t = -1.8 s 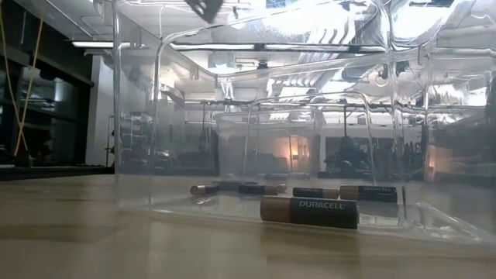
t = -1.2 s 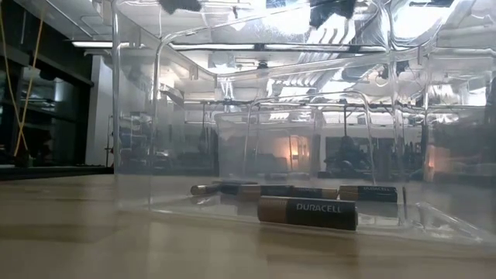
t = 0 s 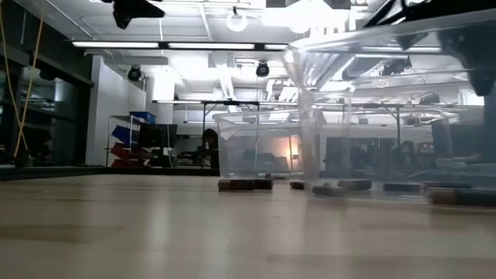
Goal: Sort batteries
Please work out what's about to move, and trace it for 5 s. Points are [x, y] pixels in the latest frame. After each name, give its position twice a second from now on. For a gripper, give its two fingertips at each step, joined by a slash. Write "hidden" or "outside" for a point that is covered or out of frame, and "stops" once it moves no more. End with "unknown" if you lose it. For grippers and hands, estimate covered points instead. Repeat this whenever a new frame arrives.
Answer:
black and copper battery: [236, 184] [236, 184] [236, 184] [237, 157] hidden [415, 189] stops
black and copper battery: [258, 184] [264, 183] [270, 182] [275, 180] [276, 180] [276, 181] [276, 181] [276, 181] [281, 181] [291, 183] [299, 184]
robot's left gripper: [164, 3]/outside [231, 81]/[232, 74] [244, 151]/[246, 146] [238, 178]/[239, 178] outside outside [261, 122]/[261, 120] [274, 159]/[271, 163] [267, 171]/[265, 173] [271, 143]/[271, 142] [294, 167]/[301, 166]
robot's right gripper: [479, 97]/[479, 97] [403, 36]/[403, 36] [388, 19]/[388, 19] [386, 18]/[386, 18] [377, 15]/[377, 15] [373, 12]/[373, 12] [372, 11]/[372, 11] [367, 11]/[367, 11] stops

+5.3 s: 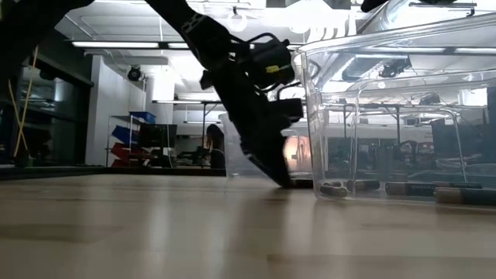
clear plastic bin: [424, 115] [424, 115] [424, 115] [424, 115] [424, 115] [424, 115] [415, 116] [393, 119] [371, 123] [363, 124] [358, 124]
black and copper battery: [471, 196] [471, 196] [471, 196] [471, 196] [471, 196] [471, 196] [444, 197] [375, 201] [307, 204] [280, 205] [282, 208]
black and copper battery: [456, 187] [456, 187] [456, 187] [456, 187] [456, 187] [456, 187] [454, 189] [451, 194] [448, 199] stops
black and copper battery: [363, 185] [363, 185] [363, 185] [363, 185] [363, 185] [363, 185] [354, 186] [333, 189] [312, 192] [304, 193] [303, 194]
slim black and copper battery: [333, 191] [333, 191] [333, 191] [333, 191] [333, 191] [333, 191] [319, 191] [283, 190] [248, 190] [233, 190] [229, 190]
black and copper battery: [415, 189] [415, 189] [415, 189] [415, 189] [415, 189] [415, 189] [398, 191] [355, 194] [312, 198] [295, 199] [295, 200]
black and copper battery: [299, 184] [299, 184] [299, 184] [270, 182] [303, 39] [348, 111] [366, 189] [338, 191] [311, 194] [300, 195] [299, 196]
robot's left gripper: [284, 178]/[289, 177] [282, 133]/[283, 132] [291, 175]/[296, 176] [268, 171]/[269, 171] [283, 37]/[283, 35] [331, 14]/outside [216, 6]/outside [147, 11]/outside stops
robot's right gripper: [365, 11]/[365, 11] [365, 11]/[365, 11] [363, 9]/[363, 9] [363, 9]/[363, 9] [371, 10]/[371, 10] [363, 31]/[365, 33] [439, 86]/[439, 86] [378, 101]/[378, 101] [349, 151]/[355, 153] [341, 179]/[357, 183] [397, 183]/[399, 183]

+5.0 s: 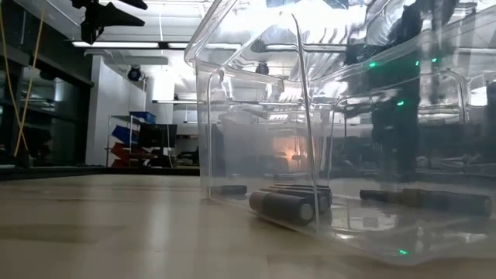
clear plastic bin: [358, 124] [358, 124] [358, 124] [358, 124] [358, 124] [325, 105] [279, 113] [241, 124] [241, 124] [241, 124] [237, 123]
black and copper battery: [282, 208] [282, 208] [282, 208] [282, 208] [282, 208] [259, 189] [227, 189] [206, 184] [206, 184] [206, 184] [198, 184]
black and copper battery: [448, 202] [448, 202] [448, 202] [448, 202] [448, 202] [383, 185] [328, 187] [284, 182] [284, 182] [284, 182] [278, 182]
black and copper battery: [303, 194] [303, 194] [303, 194] [303, 194] [303, 194] [287, 183] [259, 185] [240, 180] [240, 180] [240, 180] [235, 180]
slim black and copper battery: [229, 190] [229, 190] [229, 190] [229, 190] [229, 190] [217, 187] [198, 183] [176, 180] [174, 180] [174, 180] [169, 180]
slim black and copper battery: [383, 196] [383, 196] [383, 196] [383, 196] [383, 196] [345, 184] [296, 186] [260, 182] [259, 182] [259, 182] [254, 182]
black and copper battery: [295, 200] [295, 200] [295, 200] [295, 200] [295, 200] [273, 186] [245, 187] [225, 181] [225, 181] [225, 181] [221, 181]
black and copper battery: [299, 196] [299, 196] [299, 196] [299, 196] [299, 196] [280, 184] [255, 186] [235, 181] [236, 181] [236, 181] [231, 180]
black and silver battery: [284, 177] [284, 177] [284, 177] [284, 177] [284, 177] hidden [294, 178] stops
robot's left gripper: [146, 11]/outside [147, 17]/[150, 4] [150, 22]/[153, 10] [161, 48]/[163, 37] [260, 4]/[260, 4] [287, 68]/[287, 68] [247, 89]/[247, 89] [210, 91]/[210, 91] [194, 60]/[194, 60] [150, 19]/[150, 19] [114, 103]/[114, 103]
robot's right gripper: [397, 183]/[399, 183] [330, 21]/[330, 21] [313, 51]/[319, 65] [317, 65]/[320, 66] [312, 113]/[312, 113] [326, 117]/[326, 117] [342, 100]/[342, 100] [347, 93]/[347, 93] [325, 103]/[325, 103] [316, 131]/[316, 131] [321, 132]/[321, 132]

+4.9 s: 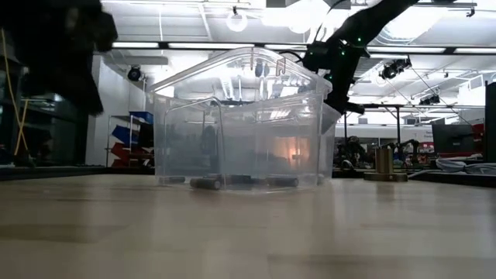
clear plastic bin: [240, 124] [222, 119] [198, 121] [169, 124] [157, 126] stops
clear plastic bin: [278, 142] [269, 141] [281, 139] [287, 138] [289, 137] [289, 137] [290, 136] [291, 135] [295, 130] stops
black and copper battery: [206, 184] [166, 184] [146, 181] [135, 179] [130, 178] stops
black and copper battery: [283, 182] [260, 182] [237, 181] [209, 182] [198, 182] stops
black and copper battery: [239, 180] [217, 180] [195, 179] [183, 178] [178, 177] stops
slim black and copper battery: [173, 180] [153, 180] [159, 177] [151, 177] stops
slim black and copper battery: [258, 182] [236, 181] [219, 179] [193, 178] [183, 178] stops
black and copper battery: [225, 181] [205, 181] [186, 180] [162, 179] [153, 179] stops
black and copper battery: [236, 181] [212, 180] [191, 180] [168, 179] [159, 178] stops
robot's left gripper: [105, 91]/[105, 91] [148, 115]/[148, 115] [141, 112]/[141, 112] [153, 100]/[153, 100] [160, 78]/[160, 78] outside outside outside [141, 31]/[141, 31] outside [84, 99]/[84, 99]
robot's right gripper: [321, 132]/[321, 132] [324, 132]/[324, 132] [340, 126]/[340, 126] [352, 111]/[352, 111] [374, 97]/[374, 97] [296, 102]/[296, 102] [275, 132]/[275, 132] [274, 141]/[274, 141] [268, 140]/[268, 140] [280, 77]/[280, 77] [284, 58]/[284, 58]

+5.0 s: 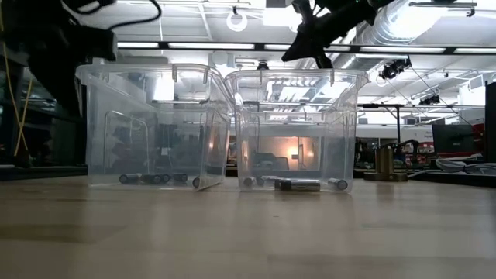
clear plastic bin: [157, 126] [176, 126] [185, 126] stops
clear plastic bin: [295, 130] [315, 130] [323, 129] stops
black and copper battery: [130, 178] [144, 179] [151, 179] stops
black and copper battery: [198, 182] [220, 182] [231, 182] stops
black and copper battery: [178, 177] [190, 177] [202, 177] [209, 177] stops
slim black and copper battery: [147, 177] [165, 177] [174, 177] stops
slim black and copper battery: [183, 178] [208, 178] [220, 178] stops
black and copper battery: [152, 179] [167, 180] [178, 180] stops
black and copper battery: [161, 178] [178, 178] [185, 179] stops
black and silver battery: [298, 185] [324, 186] [336, 186] stops
robot's left gripper: [84, 99]/[84, 99] [122, 111]/[122, 111] [132, 97]/[132, 97] outside [141, 38]/[141, 38] [139, 62]/[139, 62] [139, 61]/[139, 61] [136, 50]/[136, 50] [131, 51]/[131, 51] stops
robot's right gripper: [284, 58]/[284, 58] [347, 74]/[347, 74] [392, 74]/[392, 74] [359, 71]/[359, 71] [337, 25]/[337, 25] [346, 34]/[346, 34] [348, 58]/[348, 58] [353, 96]/[353, 96] [370, 61]/[370, 61] [390, 37]/[390, 37] [392, 37]/[392, 37]

